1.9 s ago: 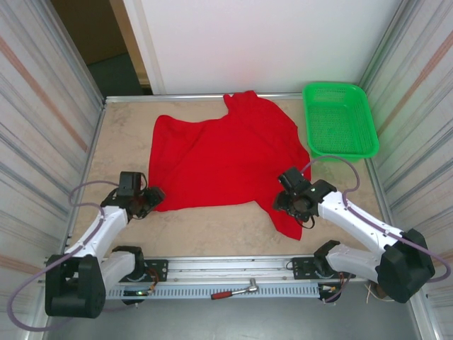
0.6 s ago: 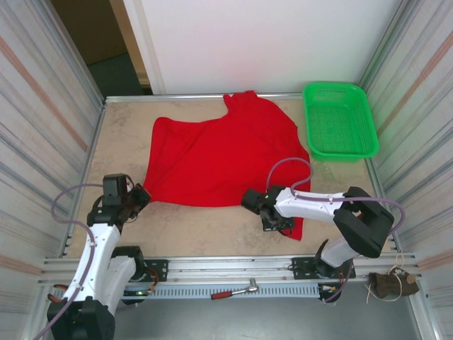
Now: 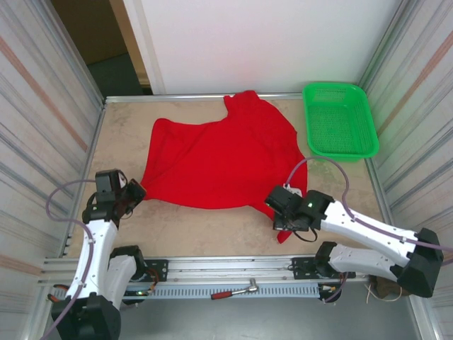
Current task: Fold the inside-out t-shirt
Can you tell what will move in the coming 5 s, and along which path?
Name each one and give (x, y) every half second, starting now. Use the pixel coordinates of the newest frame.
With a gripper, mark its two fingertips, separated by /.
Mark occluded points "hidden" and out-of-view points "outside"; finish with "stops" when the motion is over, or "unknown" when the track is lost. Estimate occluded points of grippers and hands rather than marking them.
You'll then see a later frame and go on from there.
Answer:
red t-shirt: (232, 162) (234, 170) (233, 171) (232, 172) (235, 175) (239, 178) (239, 178) (239, 178) (239, 178) (234, 176) (234, 176)
robot's left gripper: (142, 191)/(142, 190) (139, 190)/(139, 189) (131, 195)/(140, 187) (156, 176)/(168, 168) (165, 204)/(177, 196) (157, 130)/(171, 126) (166, 116)/(180, 120) (171, 121)/(184, 128) (172, 128)/(173, 128) (154, 121)/(154, 121) (141, 117)/(149, 113)
robot's right gripper: (283, 222)/(283, 222) (288, 226)/(305, 231) (283, 204)/(297, 211) (271, 186)/(283, 193) (286, 209)/(297, 219) (269, 157)/(281, 165) (262, 151)/(273, 157) (264, 155)/(275, 160) (268, 158)/(279, 164) (273, 161)/(283, 167) (275, 161)/(284, 167)

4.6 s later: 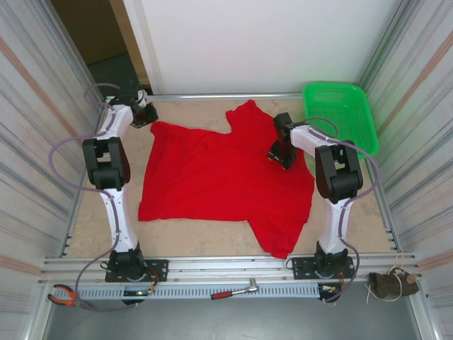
red t-shirt: (233, 175) (235, 176) (237, 176) (237, 176) (238, 176) (238, 176) (239, 176) (239, 176) (238, 172) (242, 176) (242, 176)
robot's left gripper: (153, 119)/(155, 118) (145, 122)/(154, 118) (178, 119)/(190, 123) (175, 126)/(175, 126) (158, 109)/(168, 108) (177, 126)/(189, 128) (171, 130)/(184, 132) (170, 130)/(171, 130) (162, 115)/(163, 115) (139, 108)/(147, 101) (156, 154)/(167, 147)
robot's right gripper: (273, 161)/(283, 167) (275, 161)/(284, 167) (275, 161)/(284, 167) (276, 161)/(285, 167) (278, 161)/(287, 167) (279, 161)/(287, 167) (280, 161)/(289, 168) (281, 161)/(289, 168) (281, 161)/(289, 168) (279, 160)/(287, 166) (265, 145)/(275, 149)

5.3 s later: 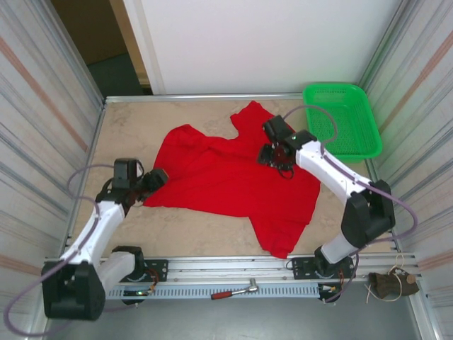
robot's left gripper: (153, 186)/(165, 177) (153, 201)/(170, 186) (149, 205)/(166, 189) (148, 215)/(164, 198) (148, 216)/(156, 207) (147, 203)/(147, 203) (143, 206)/(154, 194) (147, 206)/(148, 205) (143, 195)/(143, 194) (136, 204)/(136, 204) (138, 188)/(138, 188)
robot's right gripper: (263, 160)/(277, 164) (263, 216)/(282, 214) (263, 242)/(282, 239) (265, 249)/(283, 246) (274, 246)/(275, 246) (281, 231)/(281, 231) (284, 226)/(284, 226) (284, 226)/(284, 226) (280, 224)/(281, 224) (291, 223)/(292, 223) (291, 203)/(291, 203)

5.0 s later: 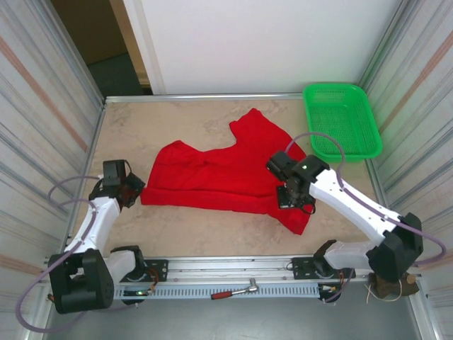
red t-shirt: (236, 174) (237, 172) (237, 172) (237, 173) (234, 175) (231, 178) stops
robot's left gripper: (138, 187)/(138, 187) (142, 174)/(145, 170) (138, 179)/(149, 169) (145, 199)/(153, 190) (140, 189)/(140, 188) (131, 206)/(138, 195) (126, 196)/(138, 181) (130, 194)/(142, 179) stops
robot's right gripper: (291, 203)/(291, 203) (283, 179)/(292, 178) (286, 199)/(304, 201) (281, 213)/(294, 215) (296, 211)/(296, 211) (295, 214)/(306, 217) (274, 202)/(285, 203) (278, 205)/(279, 205) (290, 187)/(290, 187) (294, 178)/(303, 179) (273, 193)/(282, 196)

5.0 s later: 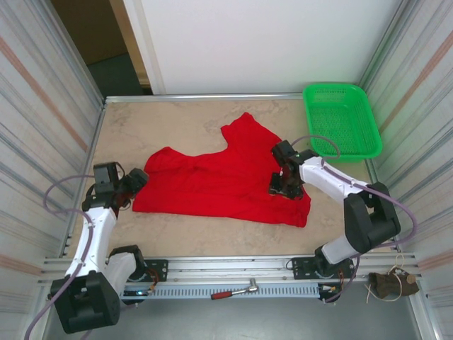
red t-shirt: (229, 179) (229, 179) (228, 178) (227, 175) (227, 175) (228, 176) (234, 183) stops
robot's left gripper: (132, 191)/(144, 177) (133, 190)/(146, 177) (134, 190)/(146, 176) (135, 189)/(147, 175) (141, 189)/(155, 176) (148, 201)/(162, 188) (148, 202)/(161, 189) (146, 169)/(162, 159) (166, 147)/(181, 151) (172, 149)/(181, 157) (177, 149)/(177, 149)
robot's right gripper: (273, 193)/(282, 195) (264, 197)/(272, 199) (265, 190)/(265, 190) (255, 169)/(261, 172) (287, 200)/(299, 205) (302, 212)/(302, 212) (313, 223)/(313, 224) (299, 193)/(307, 202) (283, 191)/(292, 197) (286, 195)/(294, 202) (286, 196)/(295, 202)

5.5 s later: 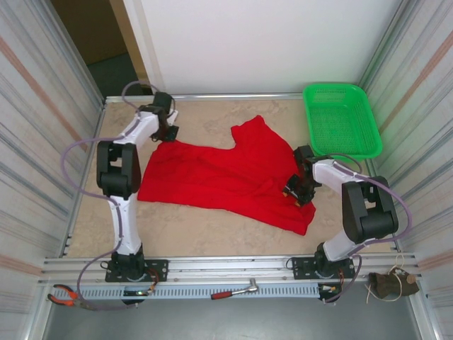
red t-shirt: (234, 177) (236, 180) (237, 181) (237, 181) (237, 181) (237, 181) (237, 181) (237, 181) (235, 175) (231, 164) (224, 174)
robot's left gripper: (167, 138)/(167, 138) (148, 129)/(155, 126) (159, 166)/(168, 160) (154, 197)/(162, 188) (155, 154)/(168, 147) (161, 143)/(176, 139) (170, 143)/(185, 146) (173, 144)/(179, 146) (170, 126)/(171, 126) (159, 136)/(159, 136) (147, 149)/(147, 149)
robot's right gripper: (288, 196)/(296, 202) (291, 198)/(299, 204) (288, 194)/(297, 199) (271, 138)/(282, 142) (262, 115)/(274, 118) (255, 118)/(265, 121) (254, 120)/(260, 122) (258, 121)/(258, 121) (262, 98)/(262, 98) (271, 105)/(271, 105) (278, 161)/(278, 161)

